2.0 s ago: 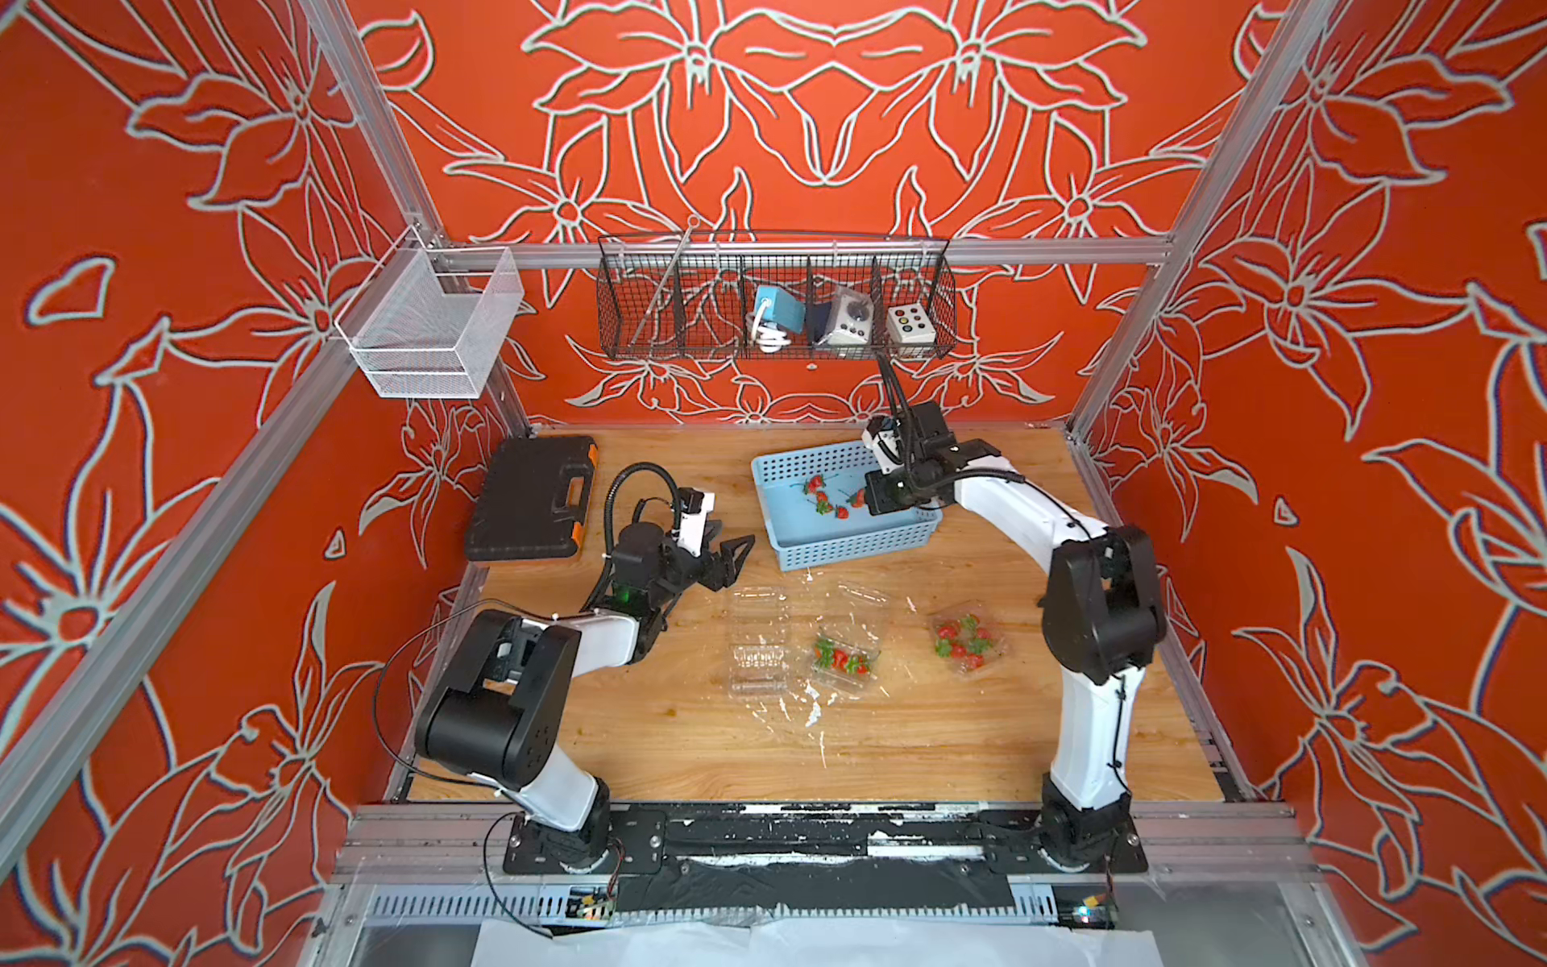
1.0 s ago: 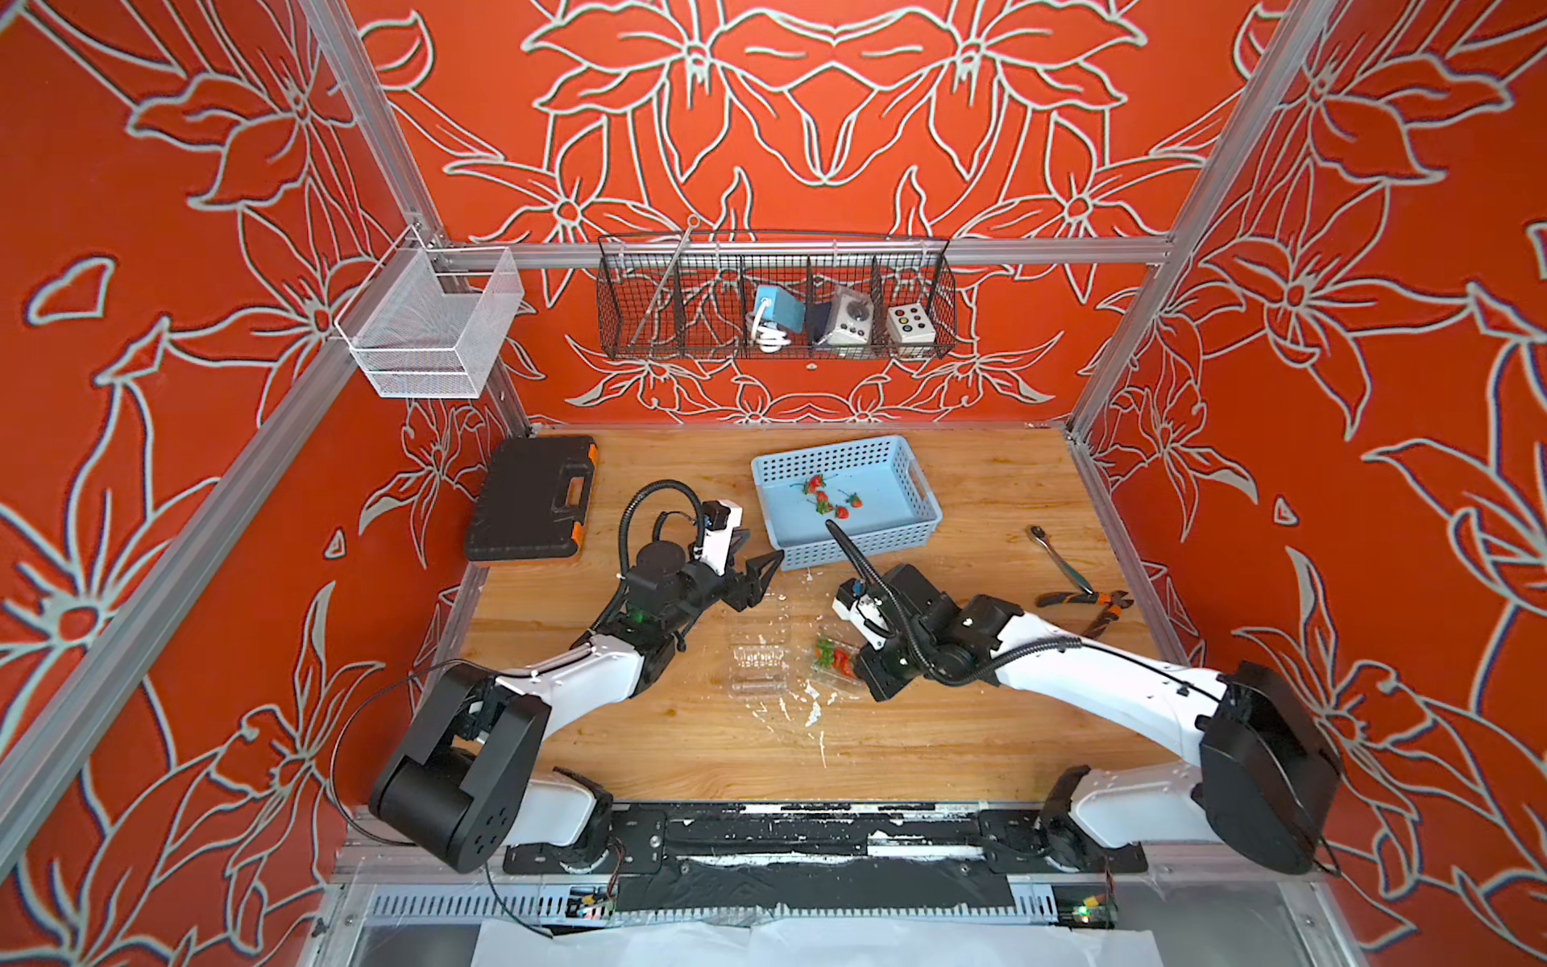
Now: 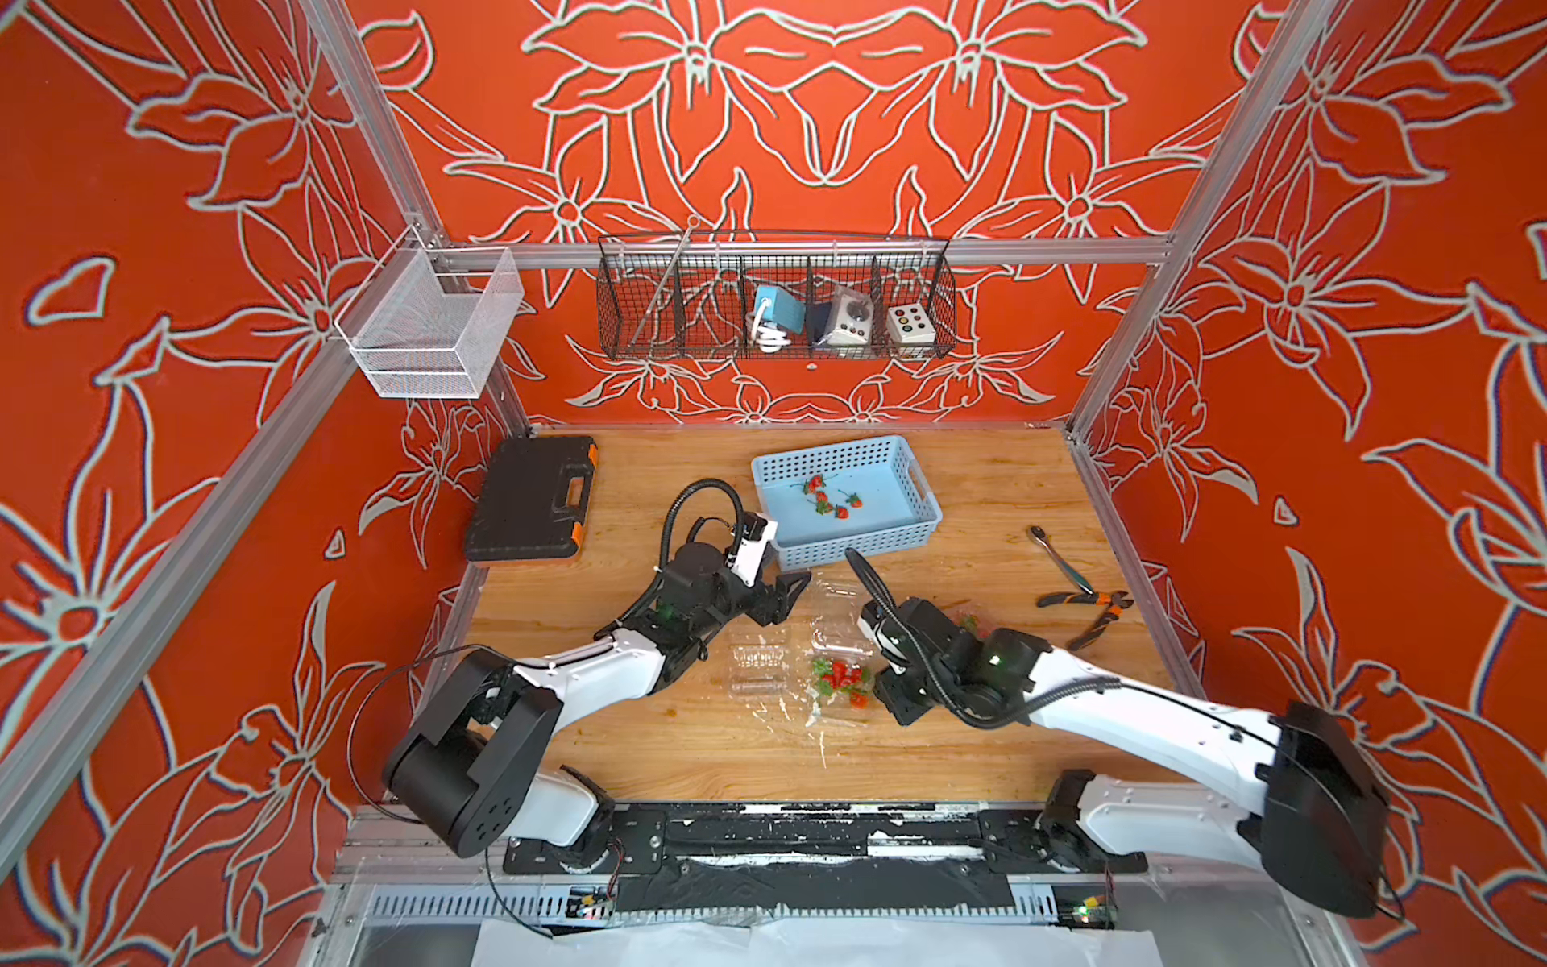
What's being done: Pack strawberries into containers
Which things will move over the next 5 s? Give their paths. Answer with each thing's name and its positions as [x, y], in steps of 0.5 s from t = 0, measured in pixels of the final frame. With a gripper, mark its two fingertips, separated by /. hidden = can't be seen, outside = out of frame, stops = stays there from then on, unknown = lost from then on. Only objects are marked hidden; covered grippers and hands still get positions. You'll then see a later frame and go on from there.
clear plastic clamshell container: [844, 650] [844, 650] [844, 651] [843, 655] [842, 666] [841, 675] stops
left gripper: [788, 563]/[812, 575] [802, 580]/[826, 590] [815, 588]/[838, 601] [834, 593]/[853, 607] [834, 606]/[853, 620] [840, 629]/[860, 643] [846, 671]/[861, 687] [852, 675]/[864, 708] stops
right gripper: [875, 696]/[882, 674] [887, 695]/[897, 677] [887, 699]/[897, 679] [888, 698]/[898, 679] [892, 695]/[902, 679] [904, 689]/[912, 676] [909, 683]/[916, 671] [893, 703]/[903, 691] [880, 709]/[889, 696] [868, 714]/[877, 701] [859, 716]/[869, 703]

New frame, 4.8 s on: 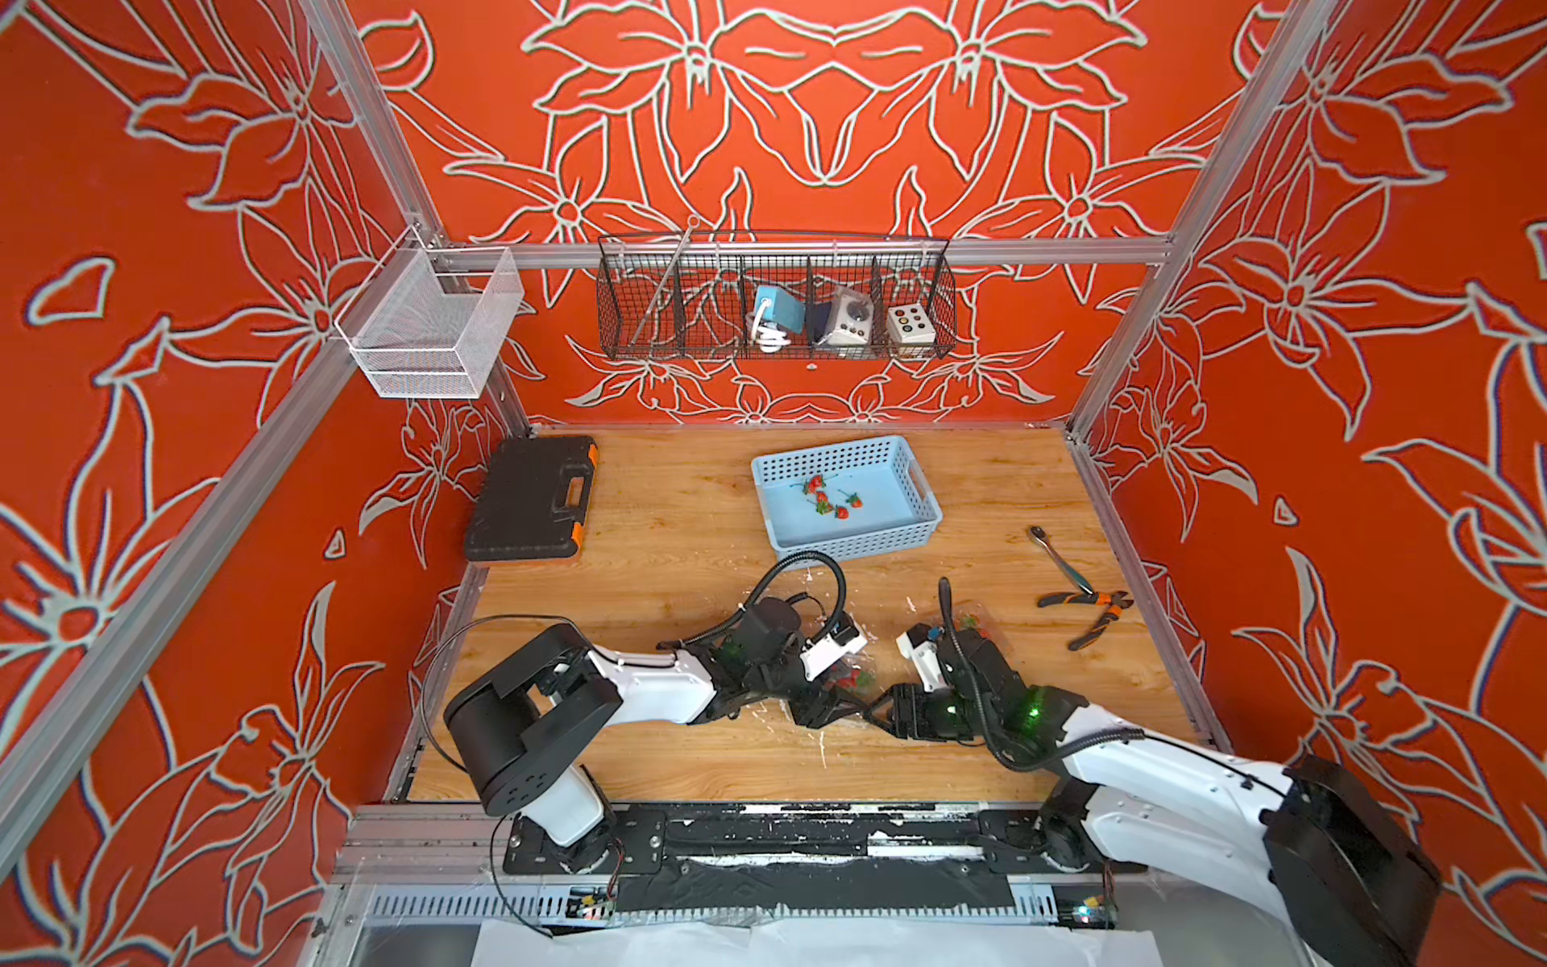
clear plastic clamshell container: [844, 684] [844, 684] [844, 684] [844, 684] [844, 686] hidden hidden hidden hidden [894, 626] [894, 626]
red strawberry: [858, 699] [858, 699] [858, 699] [858, 699] [859, 699] hidden hidden hidden hidden [916, 638] [916, 638]
left gripper: [856, 672]/[868, 708] [856, 672]/[868, 708] [856, 672]/[868, 708] [855, 672]/[868, 708] [845, 654]/[863, 687] [752, 588]/[773, 592] [691, 571]/[710, 561] [690, 577]/[711, 569] [699, 577]/[725, 573] [708, 575]/[740, 578] [710, 573]/[741, 576]
right gripper: [861, 716]/[870, 703] [858, 716]/[868, 703] [857, 717]/[866, 704] [862, 720]/[871, 708] [871, 714]/[880, 702] [836, 726]/[846, 708] [801, 730]/[813, 708] [828, 682]/[839, 662] [848, 602]/[853, 581] [848, 513]/[844, 491] [846, 510]/[839, 488]

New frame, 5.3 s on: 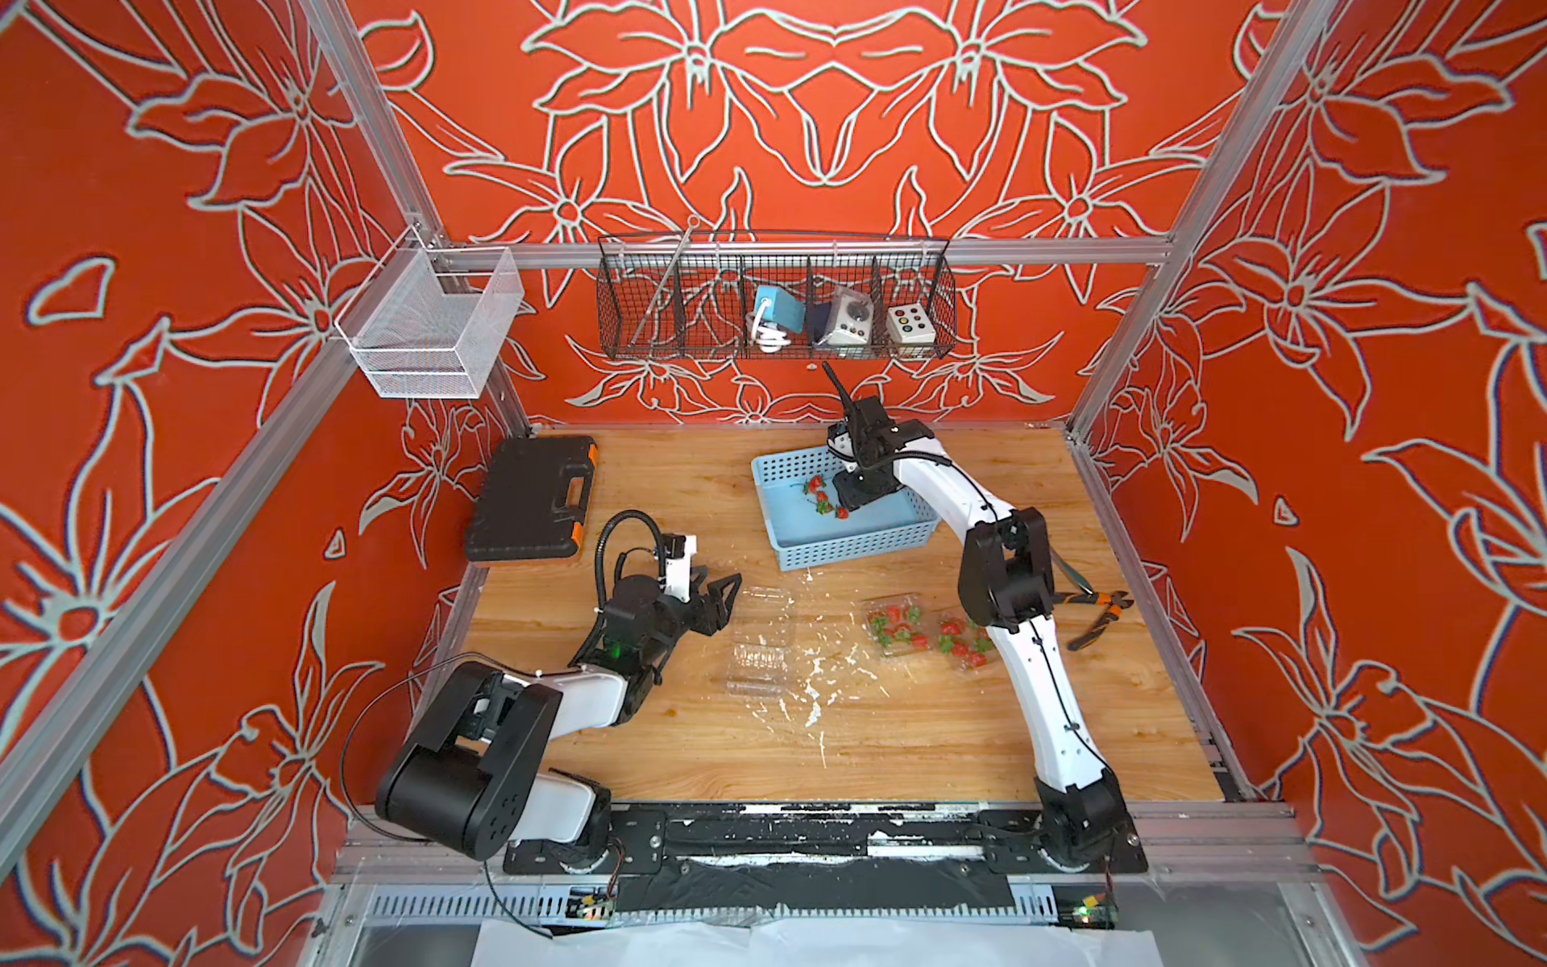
right gripper: [844, 510]/[836, 488] [848, 513]/[841, 496] [853, 508]/[844, 493] [855, 512]/[848, 497] [822, 576]/[813, 560] [774, 660]/[765, 646] [761, 674]/[749, 660] [812, 561]/[800, 542] [844, 517]/[832, 498] stops

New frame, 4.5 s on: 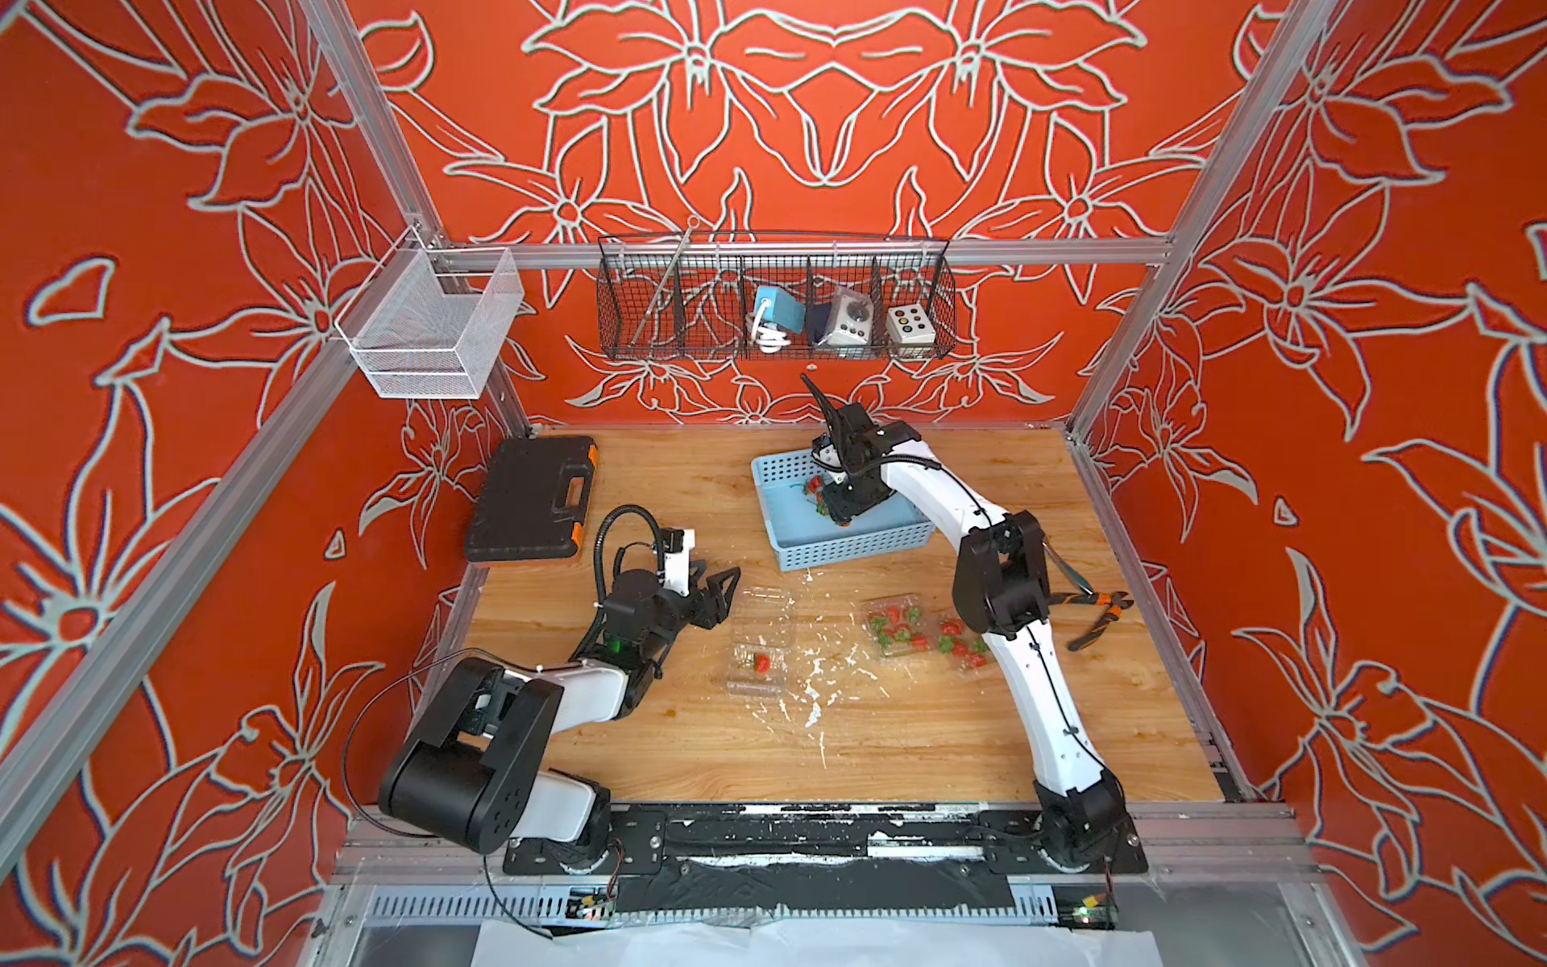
red strawberry: [841, 520] hidden hidden hidden hidden hidden [742, 660] stops
right gripper: [841, 525]/[827, 508] [840, 525]/[828, 509] [841, 520]/[831, 506] [841, 519]/[832, 504] [803, 587]/[794, 573] [756, 655]/[744, 639] [754, 660]/[737, 641] [817, 533]/[804, 514] [829, 509]/[818, 491] stops

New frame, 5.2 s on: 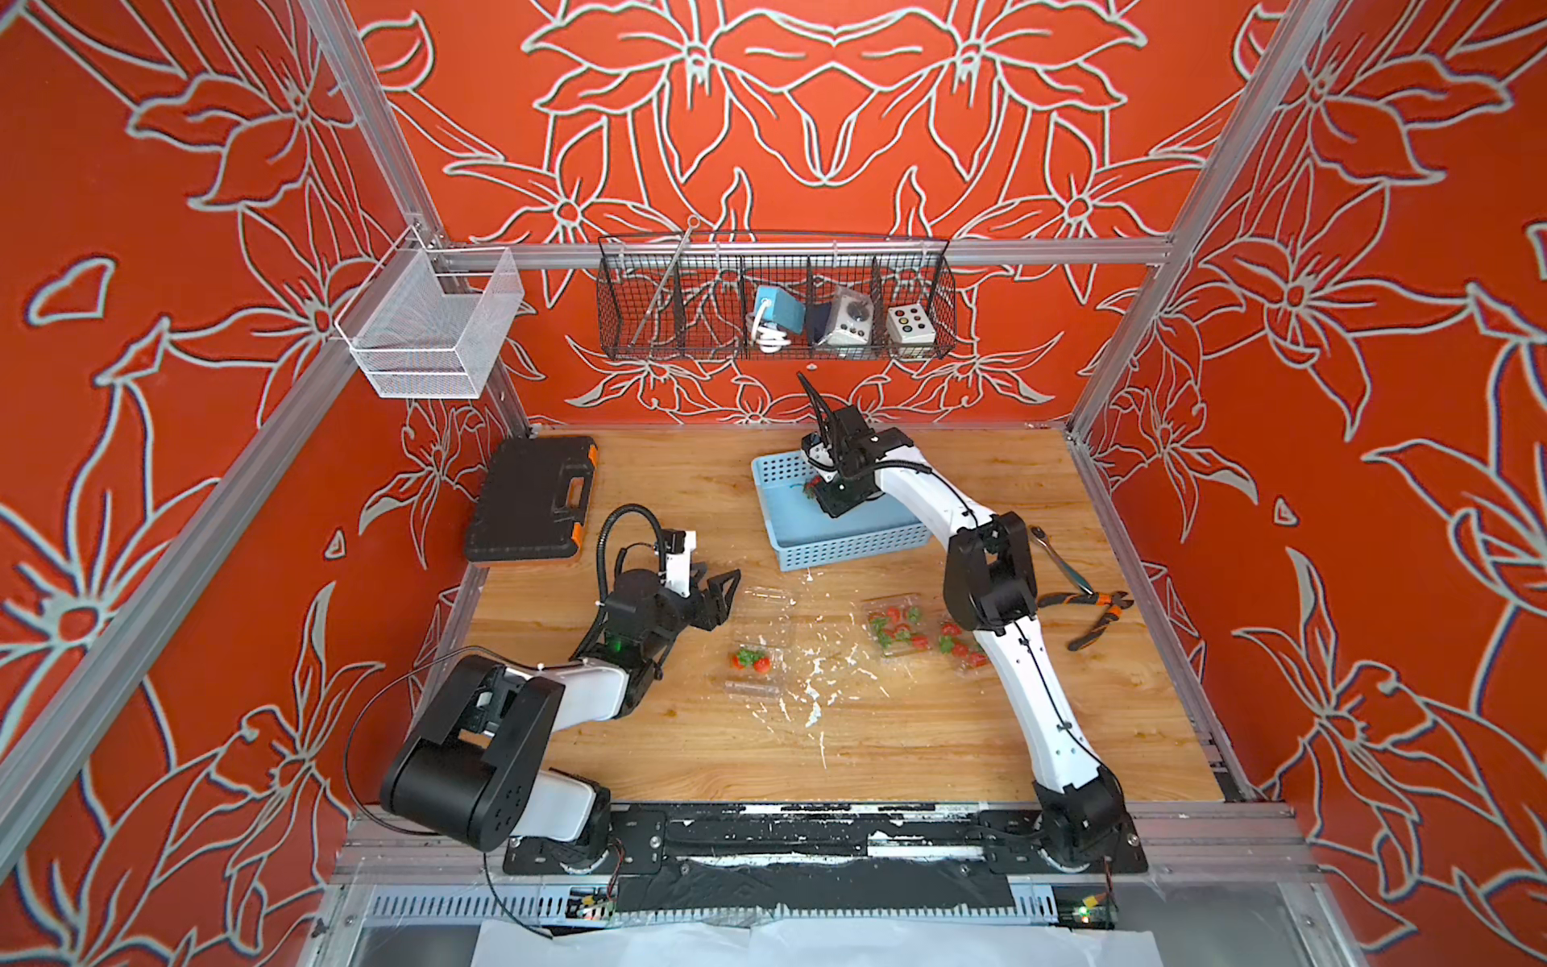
right gripper: [829, 513]/[819, 498] [844, 505]/[834, 491] [795, 604]/[786, 590] [764, 667]/[754, 653] [766, 670]/[749, 650] [824, 515]/[807, 491] stops

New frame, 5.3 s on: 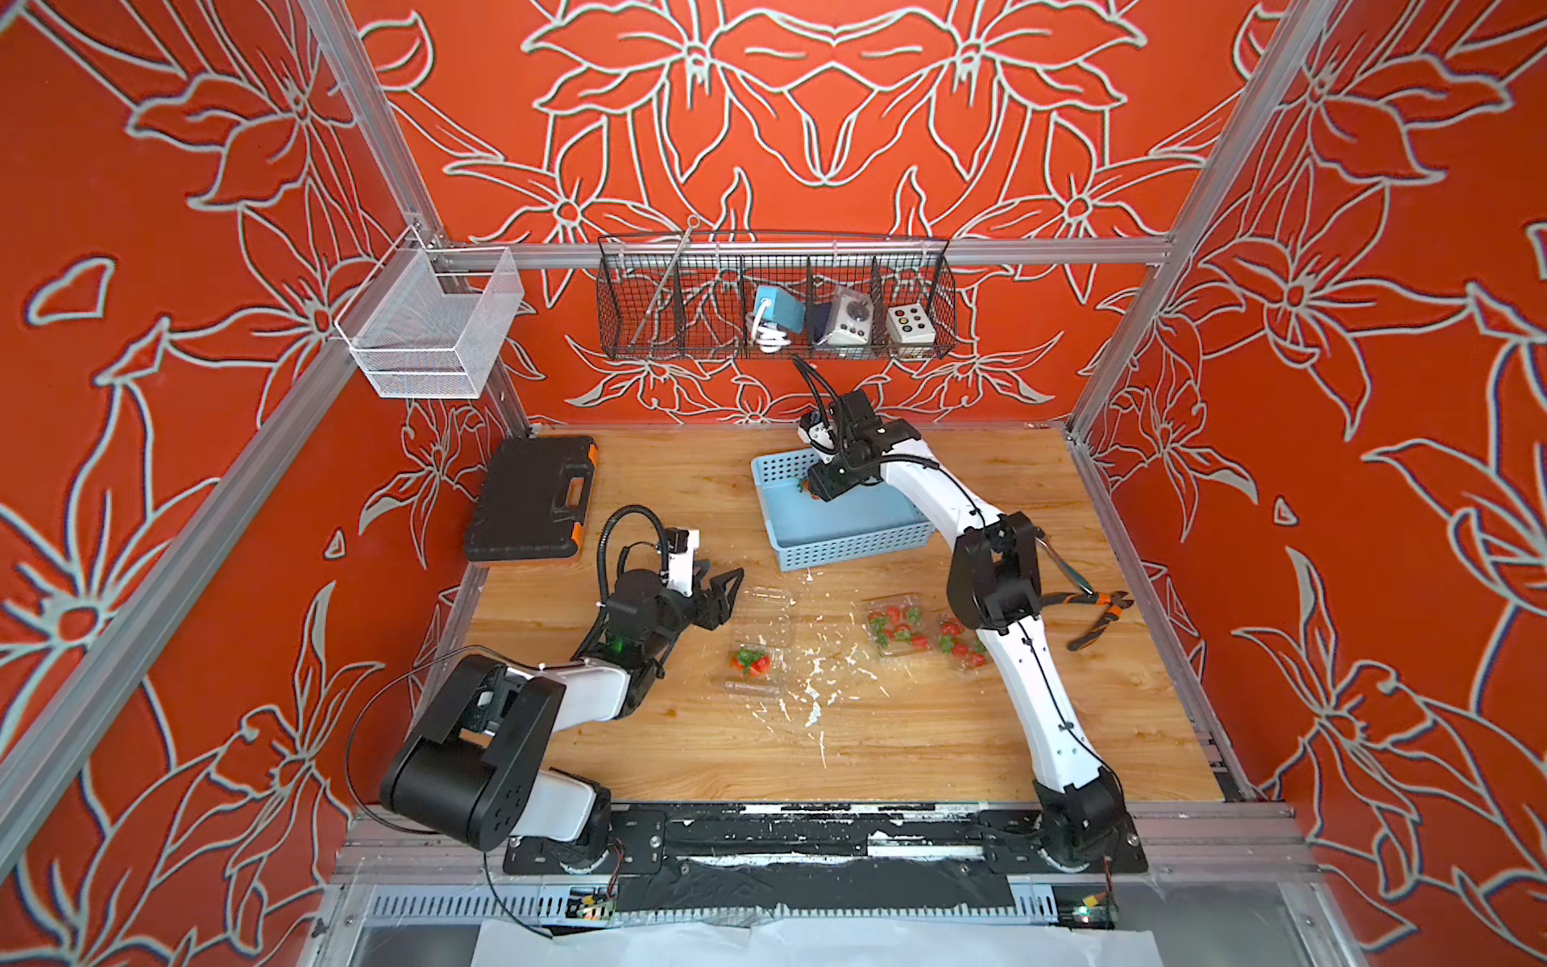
right gripper: [819, 500]/[805, 481] [818, 506]/[807, 488] [822, 509]/[812, 493] [831, 512]/[821, 497] [827, 547]/[818, 533] [793, 627]/[784, 612] [779, 664]/[770, 648] [788, 645]/[773, 629] [827, 520]/[814, 499] [830, 499]/[823, 481] [824, 493]/[822, 476]

